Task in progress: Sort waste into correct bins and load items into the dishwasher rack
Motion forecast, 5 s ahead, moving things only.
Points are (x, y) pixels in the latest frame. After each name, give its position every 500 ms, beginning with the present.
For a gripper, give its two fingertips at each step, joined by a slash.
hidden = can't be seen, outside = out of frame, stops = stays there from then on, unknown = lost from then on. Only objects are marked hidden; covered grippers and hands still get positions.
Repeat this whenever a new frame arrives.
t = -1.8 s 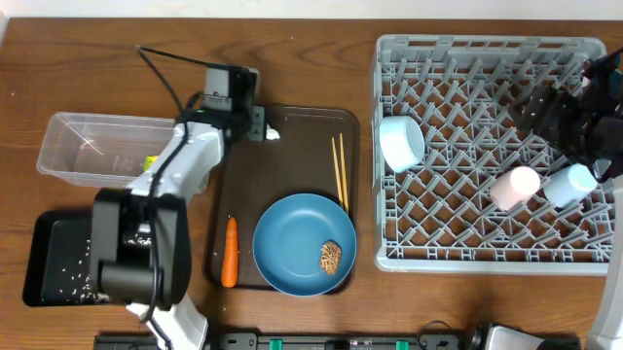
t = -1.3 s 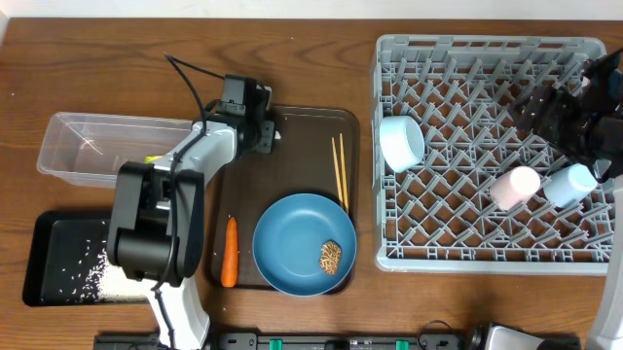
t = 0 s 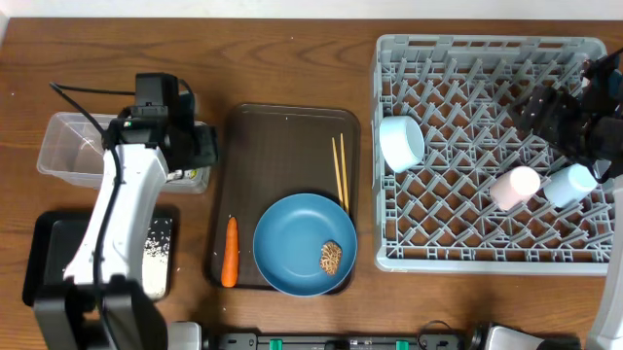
blue plate: (305, 244) (305, 244) (305, 244) (287, 232) (287, 227) (287, 226) (289, 227) (288, 226) (287, 200) (249, 158) (178, 163)
brown textured food piece: (330, 258) (330, 258) (330, 258) (309, 253) (309, 247) hidden (311, 248) (310, 246) (312, 231) hidden hidden
robot's left gripper: (196, 155)/(225, 151) (252, 219)/(264, 220) (251, 245)/(264, 245) (243, 216)/(250, 216) (240, 194)/(264, 195) (328, 253)/(345, 267) (330, 260)/(346, 274) (333, 262)/(334, 263) (349, 222)/(350, 223) (285, 156)/(286, 156) (217, 138)/(218, 138)

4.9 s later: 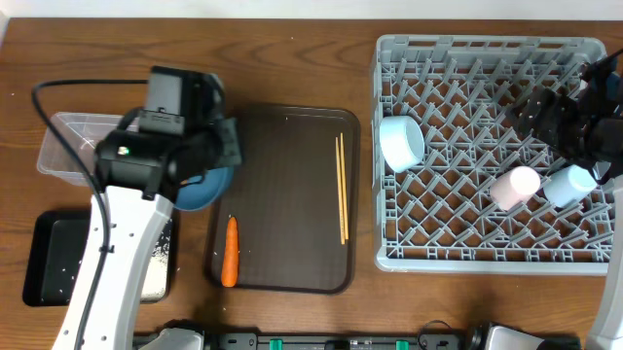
blue plate: (188, 156) (138, 193) (97, 223) (94, 223) (92, 223) (89, 224) (81, 225) (92, 221) (171, 109) (308, 66) (389, 62)
brown textured food piece: hidden hidden (110, 246) hidden hidden hidden hidden (105, 279) hidden (105, 279) (105, 279)
robot's left gripper: (231, 140)/(232, 140) (137, 150)/(138, 149) (100, 190)/(101, 189) (80, 206)/(80, 206) (79, 206)/(79, 205) (80, 207)/(80, 207) (74, 211)/(74, 211) (81, 198)/(82, 197) (178, 110)/(179, 111) (313, 69)/(313, 70) (396, 57)/(396, 57)
robot's right gripper: (509, 112)/(548, 134) (509, 111)/(549, 134) (509, 111)/(549, 134) (510, 110)/(550, 133) (510, 109)/(550, 132) (510, 109)/(550, 132) (509, 108)/(549, 131) (508, 108)/(548, 131) (508, 107)/(548, 130) (510, 107)/(550, 130) (543, 111)/(583, 140)

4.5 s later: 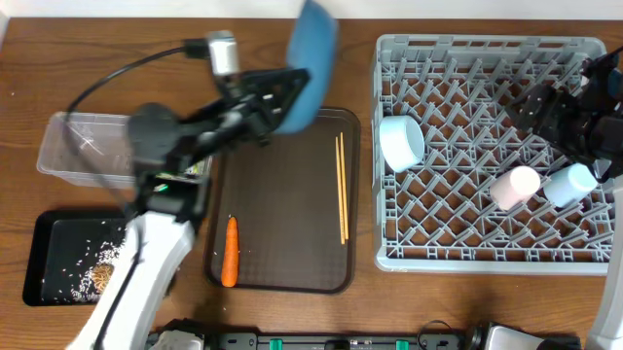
blue plate: (308, 66) (389, 62) (442, 69) (454, 86) (451, 100) (441, 105) (434, 118) stops
robot's left gripper: (313, 69)/(313, 70) (396, 57)/(396, 57) (458, 48)/(458, 48) (449, 58)/(449, 58) (451, 72)/(451, 71) (431, 66)/(434, 62) (413, 78)/(432, 64) (383, 72)/(408, 61) (313, 93)/(342, 78) (239, 165)/(284, 164) (221, 254)/(258, 250)
robot's right gripper: (510, 107)/(550, 130) (543, 111)/(583, 140) (570, 117)/(608, 151) (573, 118)/(610, 154) (572, 121)/(609, 156) (572, 122)/(609, 157) (572, 122)/(609, 158) (572, 123)/(609, 158) (562, 113)/(599, 145) (486, 104)/(529, 121) (478, 114)/(523, 129)

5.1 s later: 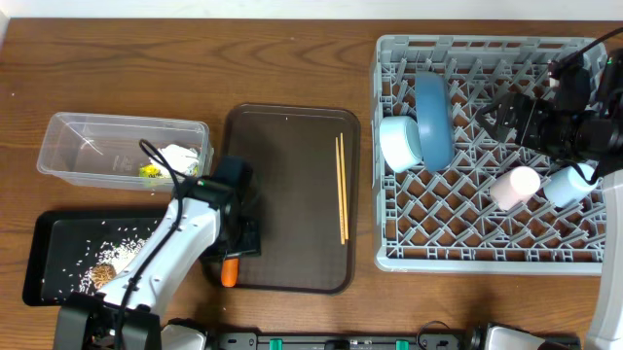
orange carrot: (230, 253) (231, 253) (227, 248) (160, 241) (129, 249) (127, 255) (128, 259) stops
wooden chopstick: (340, 191) (340, 191) (340, 191) (340, 191) (340, 191) (340, 191) (340, 191) (340, 191) (339, 191) (336, 188) (330, 178)
robot's left gripper: (225, 257)/(254, 253) (227, 256)/(245, 253) (230, 258)/(235, 257) (162, 246)/(167, 242) (119, 262)/(126, 245) (121, 248)/(138, 217) (179, 183)/(212, 177) (164, 191)/(214, 186) stops
robot's right gripper: (479, 115)/(524, 130) (480, 116)/(526, 132) (481, 116)/(527, 132) (481, 116)/(527, 132) (480, 120)/(526, 136) (470, 123)/(516, 136) (353, 150)/(390, 141) (321, 175)/(337, 174) (324, 186)/(337, 186) (327, 184)/(330, 184) (326, 166)/(326, 166)

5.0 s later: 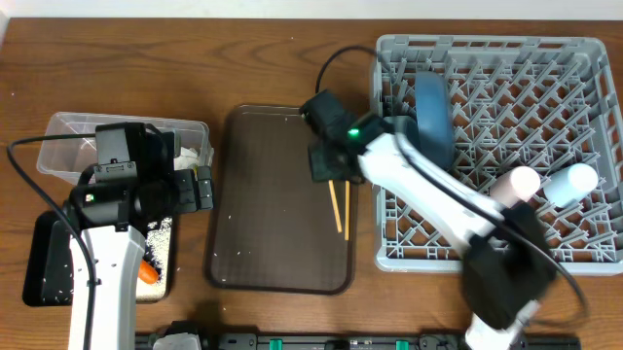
wooden chopstick: (330, 178) (459, 131) (492, 143) (473, 158) stops
wooden chopstick: (348, 187) (348, 187) (348, 187) (348, 187) (348, 187) (348, 187) (342, 186) (337, 185) (352, 171) (455, 105) (490, 137)
robot's right gripper: (326, 166)/(326, 166) (462, 126)/(462, 126) (489, 132)/(489, 132) (473, 127)/(498, 129) (353, 137)/(377, 134) (316, 168)/(339, 168) (327, 175)/(347, 176) (330, 178)/(333, 178) (327, 170)/(327, 170) (458, 99)/(458, 99) (502, 129)/(502, 129)

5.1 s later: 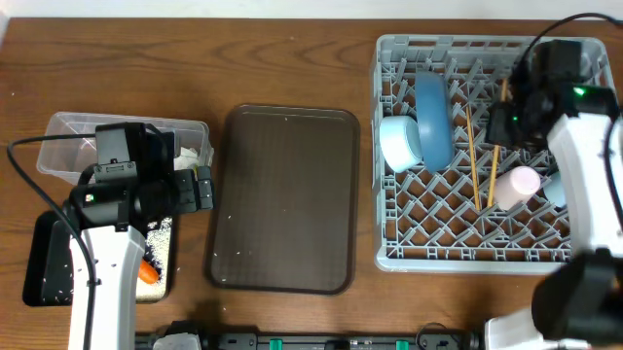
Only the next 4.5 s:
wooden chopstick: (497, 143) (462, 170) (458, 175) stops
robot's right gripper: (495, 134)/(495, 134) (472, 133)/(493, 134) (438, 99)/(467, 92) (358, 158)/(397, 122) (424, 157)/(484, 129) (483, 191)/(555, 182) (461, 201)/(522, 196) (447, 199)/(500, 196) stops

